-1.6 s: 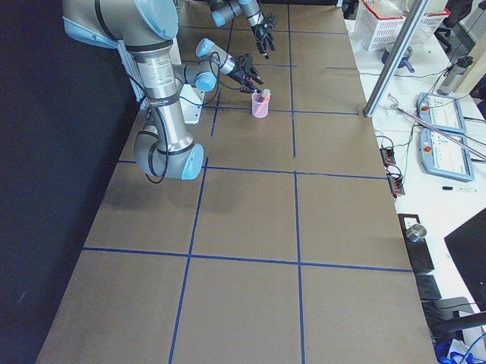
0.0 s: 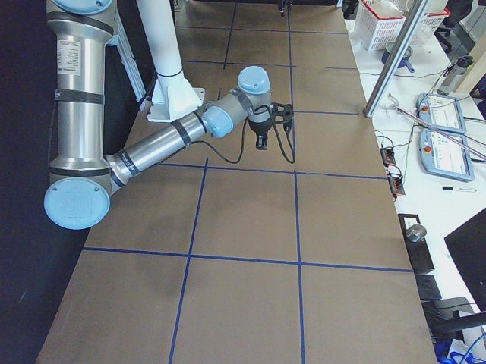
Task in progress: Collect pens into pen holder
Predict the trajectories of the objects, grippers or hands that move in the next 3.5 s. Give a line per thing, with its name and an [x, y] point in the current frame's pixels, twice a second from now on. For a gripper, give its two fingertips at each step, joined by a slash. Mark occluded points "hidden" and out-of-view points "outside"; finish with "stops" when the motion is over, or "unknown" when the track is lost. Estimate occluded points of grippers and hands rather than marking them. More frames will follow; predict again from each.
robot's left gripper: [289, 13]/[283, 19] [287, 3]/[283, 7] [280, 2]/[278, 6] outside/[273, 0] outside outside outside outside
robot's right gripper: [266, 139]/[265, 149] [256, 181]/[256, 192] [250, 220]/[251, 232] [244, 225]/[245, 247] [235, 231]/[237, 258] [232, 228]/[231, 255] stops

